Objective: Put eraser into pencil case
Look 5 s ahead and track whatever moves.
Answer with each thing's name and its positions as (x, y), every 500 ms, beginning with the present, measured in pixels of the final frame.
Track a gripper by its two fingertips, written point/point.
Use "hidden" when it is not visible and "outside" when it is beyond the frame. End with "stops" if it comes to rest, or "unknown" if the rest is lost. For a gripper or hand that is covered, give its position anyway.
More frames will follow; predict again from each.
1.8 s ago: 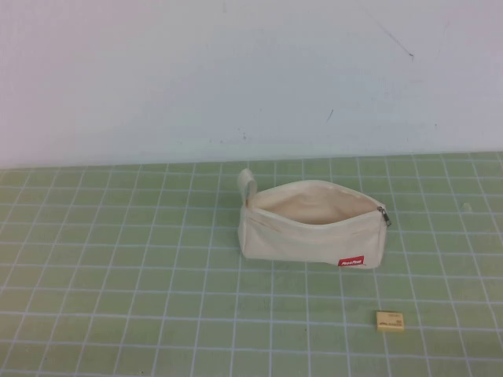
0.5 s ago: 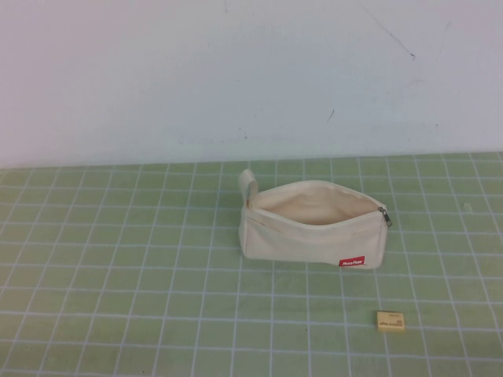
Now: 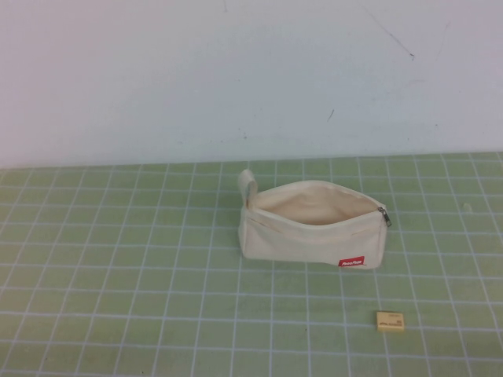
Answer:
robot's right gripper: outside outside outside outside outside outside outside outside outside (410, 300)/(411, 298) (386, 327)/(393, 299)

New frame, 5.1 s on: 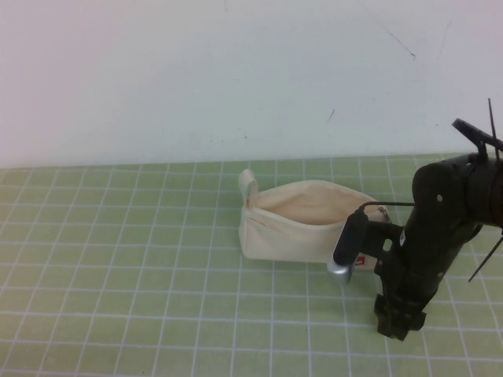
robot's right gripper: (386, 329)/(393, 301) (386, 326)/(389, 314) (367, 289)/(370, 278) (318, 185)/(323, 174) (318, 181)/(327, 160) (394, 12)/(395, 12) (500, 102)/(500, 102) outside outside outside outside

